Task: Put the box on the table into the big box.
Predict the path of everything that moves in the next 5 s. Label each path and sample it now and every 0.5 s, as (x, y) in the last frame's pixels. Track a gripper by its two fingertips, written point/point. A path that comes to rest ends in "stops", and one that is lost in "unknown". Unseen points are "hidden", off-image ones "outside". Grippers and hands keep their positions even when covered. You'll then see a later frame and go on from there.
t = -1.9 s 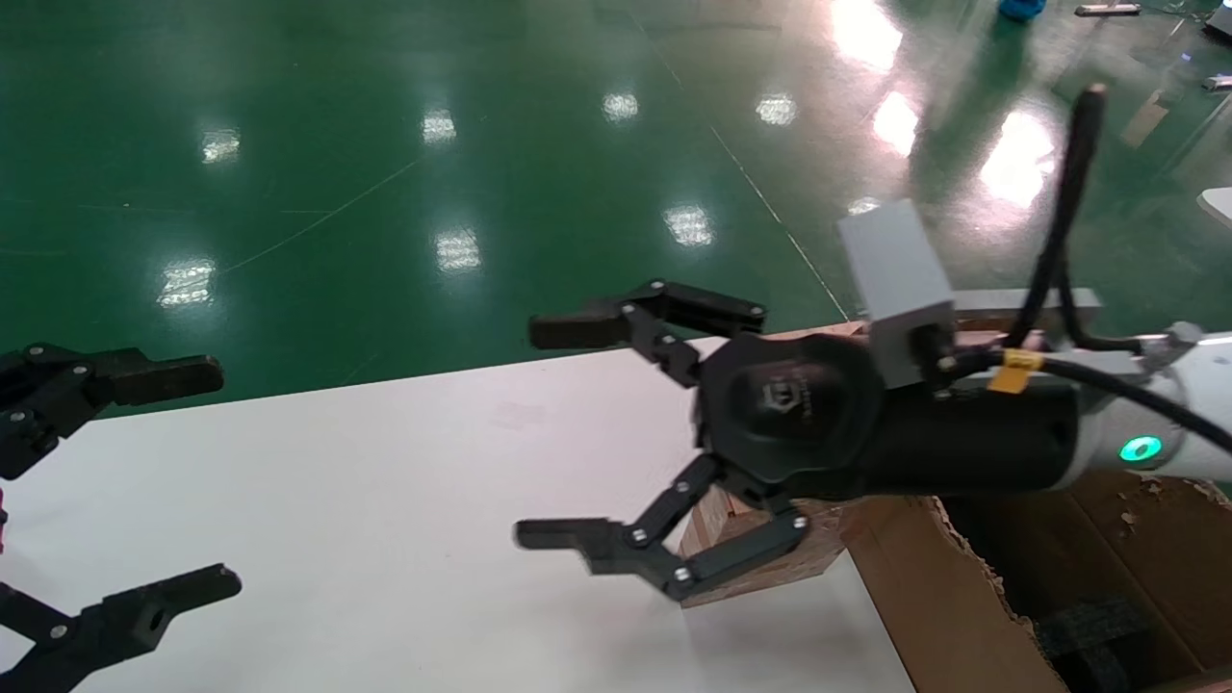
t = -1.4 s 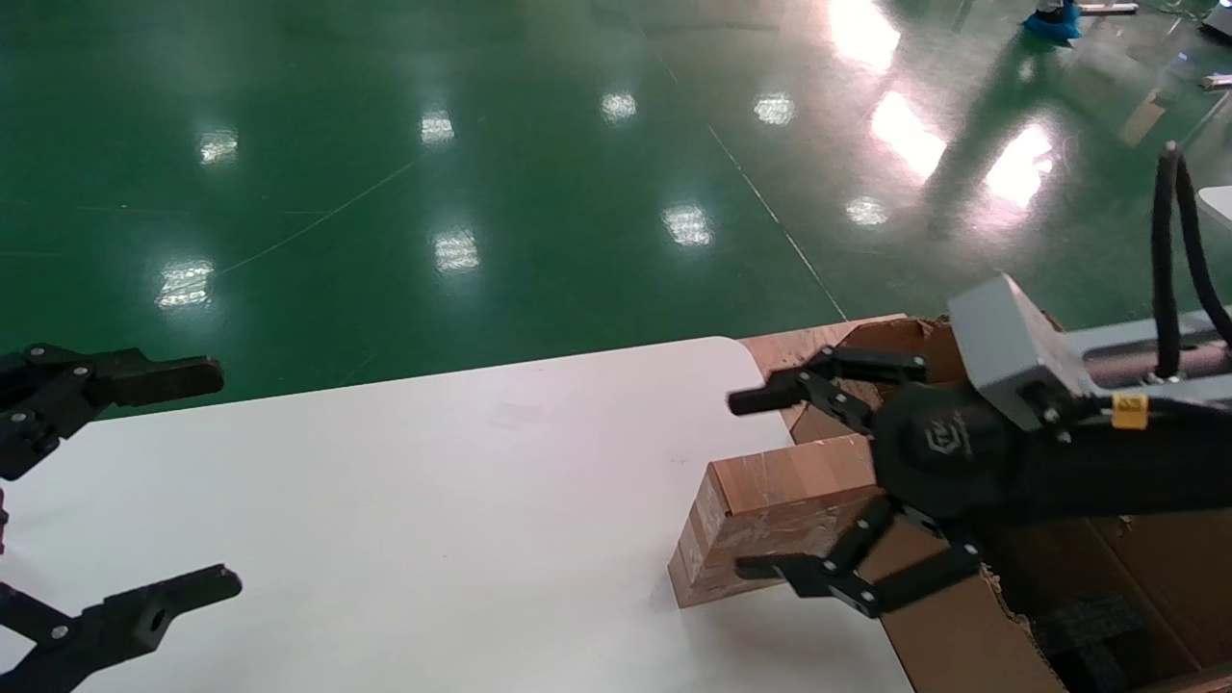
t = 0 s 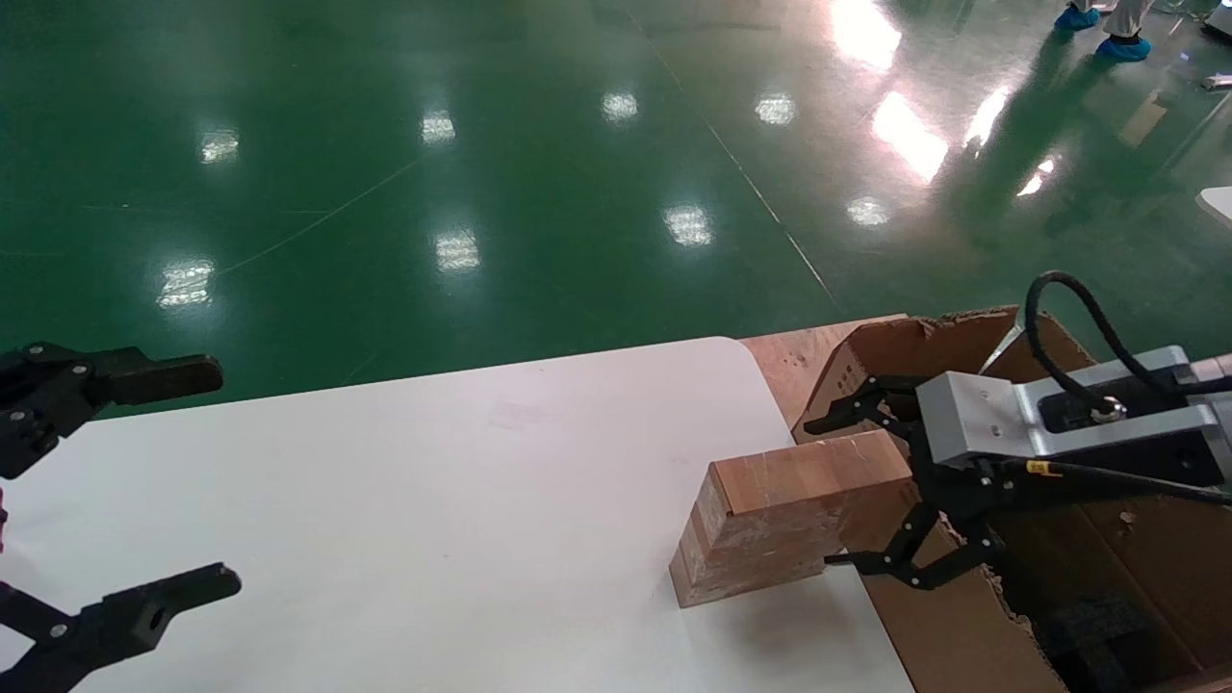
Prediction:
small taped cardboard box: (787, 518) (787, 518) (787, 518) (785, 516) (773, 506) (765, 500) (768, 506) stops
robot's right gripper: (820, 552)/(801, 449) (812, 538)/(791, 441) (820, 546)/(797, 452) (828, 561)/(802, 469) (813, 540)/(786, 452) (783, 500)/(756, 414) (783, 507)/(751, 417) (791, 530)/(757, 440) (792, 535)/(759, 446) stops

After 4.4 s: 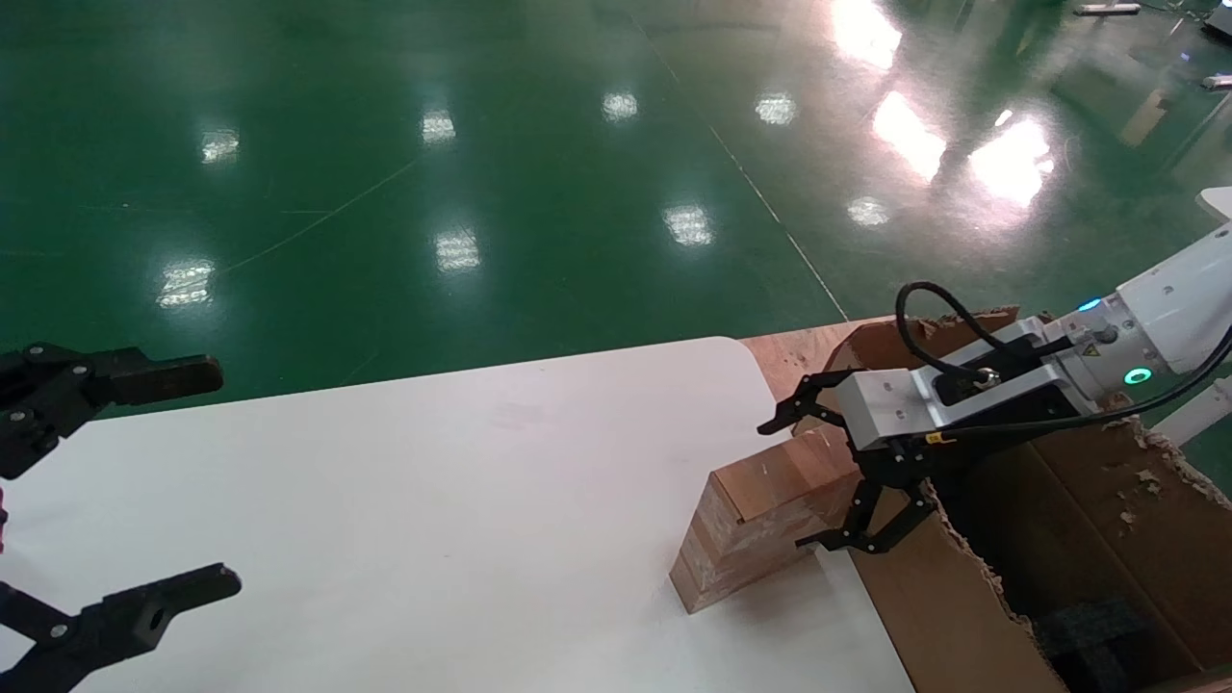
small taped cardboard box: (772, 512) (772, 512) (772, 512) (777, 507) (766, 427) (1026, 261) (1122, 361) (1140, 465) (1120, 497) (1105, 504) (1104, 492)
robot's left gripper: (100, 572)/(93, 388) (102, 569)/(95, 389) (120, 544)/(113, 401) (142, 498)/(137, 431) (146, 472)/(145, 453) stops
robot's right gripper: (795, 536)/(764, 449) (795, 537)/(765, 451) (788, 532)/(763, 460) (774, 506)/(761, 463) (775, 384)/(773, 347) (1018, 215)/(1030, 174) (1160, 321)/(1187, 293) (1183, 391)/(1213, 371) (1137, 420)/(1163, 399) (1109, 426)/(1133, 404) (1109, 424)/(1132, 402)

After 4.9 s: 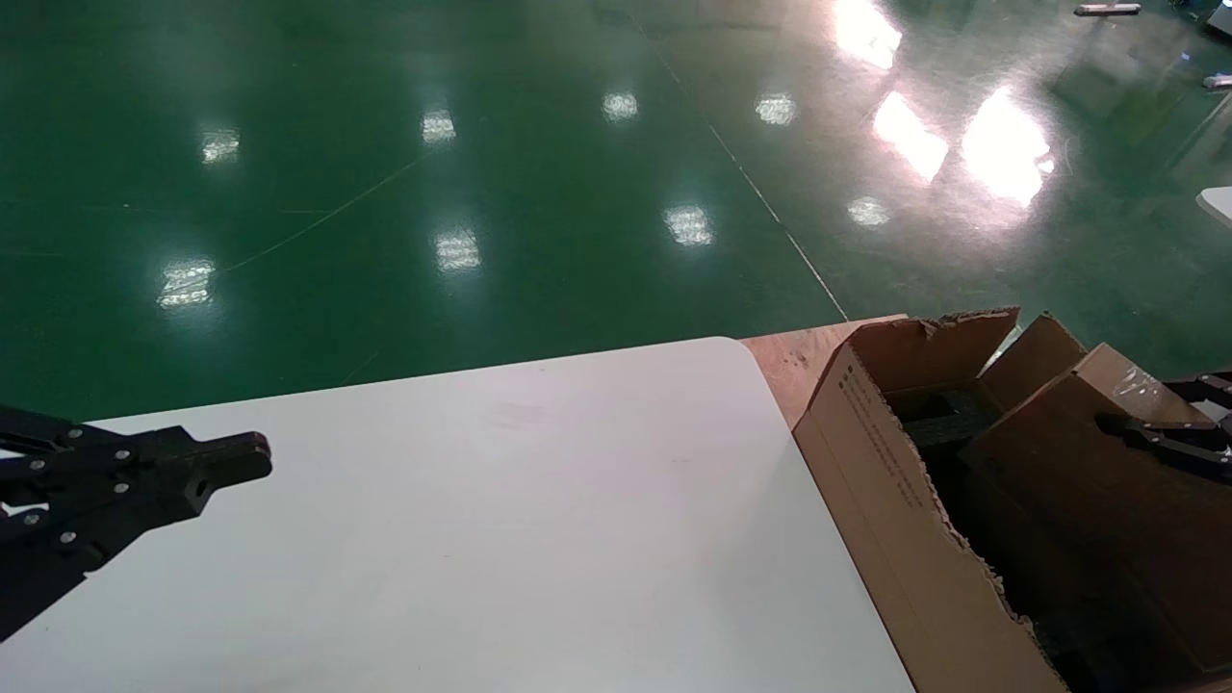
small taped cardboard box: (1105, 495) (1099, 483) (1116, 469) (1133, 454) (1134, 462) (1116, 485) (1115, 495) (1112, 498) (1084, 515) (1018, 552) (1018, 552)
robot's left gripper: (146, 467)/(145, 458) (146, 467)/(145, 458) (146, 467)/(145, 458) (146, 467)/(145, 458) (146, 467)/(145, 458) (146, 467)/(145, 458) (146, 467)/(145, 458) (146, 467)/(145, 458) (145, 476)/(143, 449) (137, 512)/(130, 420) (113, 554)/(105, 395)
robot's right gripper: (1109, 423)/(1132, 401) (1105, 414)/(1130, 395) (1129, 387)/(1157, 374) (1172, 388)/(1203, 379) (1168, 410)/(1199, 402) (1149, 430)/(1180, 424) (1142, 441)/(1172, 435) (1129, 446)/(1159, 440) (1129, 447)/(1163, 440) (1121, 445)/(1176, 434) (1109, 370)/(1180, 345)

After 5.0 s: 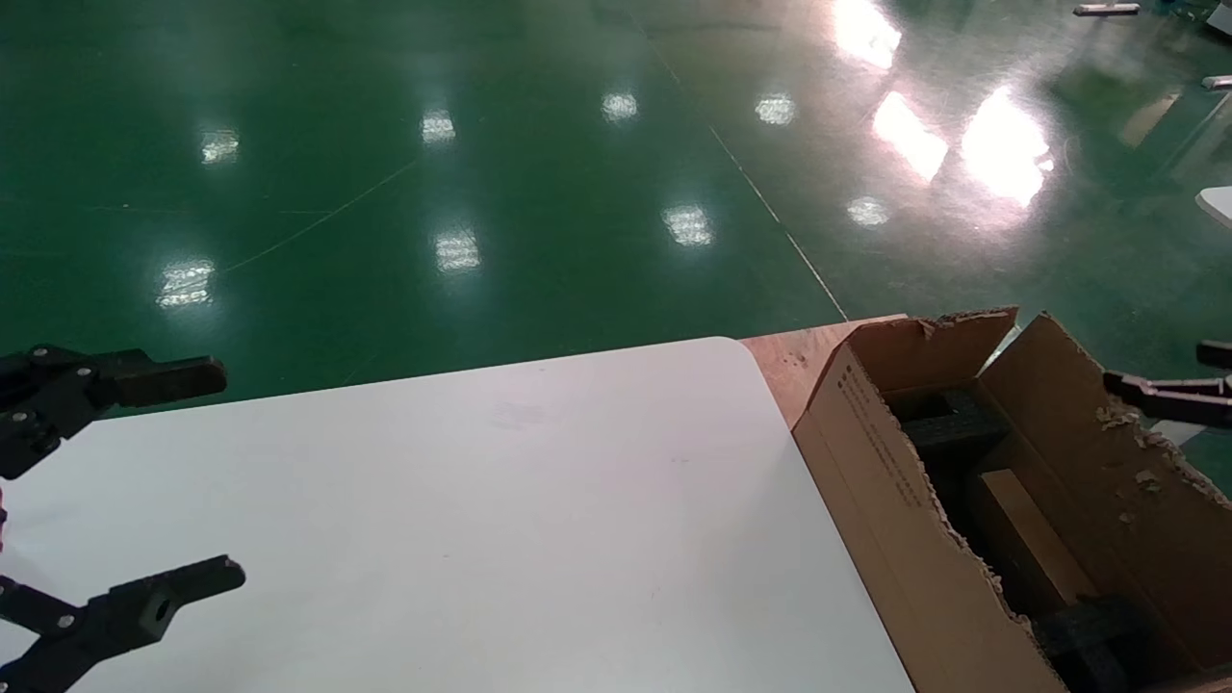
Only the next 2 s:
robot's right gripper: (1109, 370)/(1180, 345) (1107, 318)/(1183, 283) (978, 293)/(1037, 251) (768, 295)/(807, 236) (599, 360)/(625, 270)

